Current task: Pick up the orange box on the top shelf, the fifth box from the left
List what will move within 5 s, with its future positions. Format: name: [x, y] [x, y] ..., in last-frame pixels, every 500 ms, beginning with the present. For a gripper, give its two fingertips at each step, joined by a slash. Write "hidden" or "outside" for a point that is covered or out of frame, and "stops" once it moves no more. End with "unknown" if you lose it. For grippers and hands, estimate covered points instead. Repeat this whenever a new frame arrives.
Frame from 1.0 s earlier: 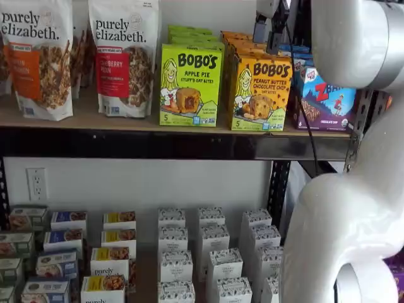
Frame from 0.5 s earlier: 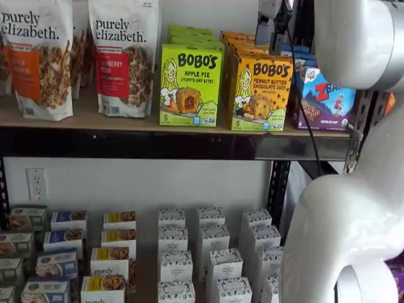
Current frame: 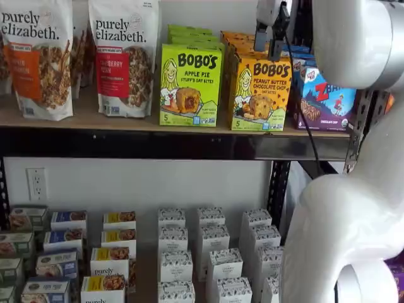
robot gripper: [273, 61]/[259, 51] [273, 67]/[259, 57] [272, 72]/[258, 62] [272, 77]/[258, 66] [270, 81]/[257, 70] [269, 83]/[258, 73] [268, 83]/[259, 75] [268, 83]/[259, 76] [267, 83]/[260, 77] [267, 82]/[261, 77] [269, 78]/[263, 72]

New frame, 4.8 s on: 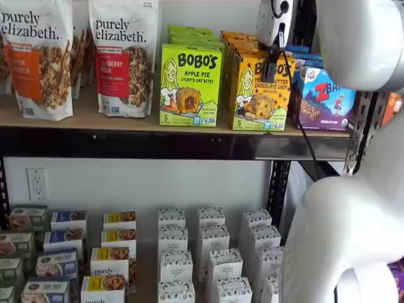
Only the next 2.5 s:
orange Bobo's oat bites box: [262, 91] [265, 80] [276, 73] [287, 78] [296, 92] [304, 106]
robot gripper: [268, 82]/[261, 76] [272, 71]/[265, 66] [283, 64]/[275, 59] [296, 67]/[287, 62] [306, 82]/[295, 76] [316, 97]/[304, 89]

